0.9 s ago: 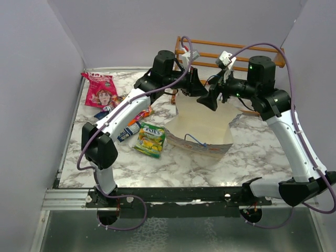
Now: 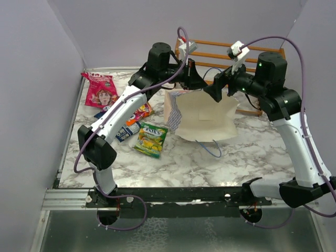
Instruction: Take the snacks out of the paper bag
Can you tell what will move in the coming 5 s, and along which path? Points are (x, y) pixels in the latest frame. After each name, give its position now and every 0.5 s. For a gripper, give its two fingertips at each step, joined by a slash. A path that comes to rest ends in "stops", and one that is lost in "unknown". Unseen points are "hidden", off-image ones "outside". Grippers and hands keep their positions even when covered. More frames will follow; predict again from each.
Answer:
blue checkered paper bag: (201, 115) (208, 119) (211, 121) (202, 117) (201, 119) (213, 127) (224, 133) (219, 131) stops
robot's left gripper: (208, 85)/(208, 85) (211, 86)/(211, 86) (215, 81)/(215, 81) (196, 88)/(196, 88) (187, 86)/(187, 86) (217, 95)/(218, 95) (227, 99)/(227, 99) (206, 101)/(209, 101) (169, 76)/(184, 79) (101, 56)/(128, 60) (93, 60)/(121, 62)
robot's right gripper: (204, 88)/(220, 74) (216, 68)/(238, 63) (248, 54)/(274, 52) (235, 62)/(260, 58) (234, 62)/(258, 57) (239, 63)/(265, 57) (254, 62)/(281, 56) (248, 64)/(274, 58) (244, 64)/(270, 59) (245, 64)/(272, 59) (248, 64)/(275, 60)

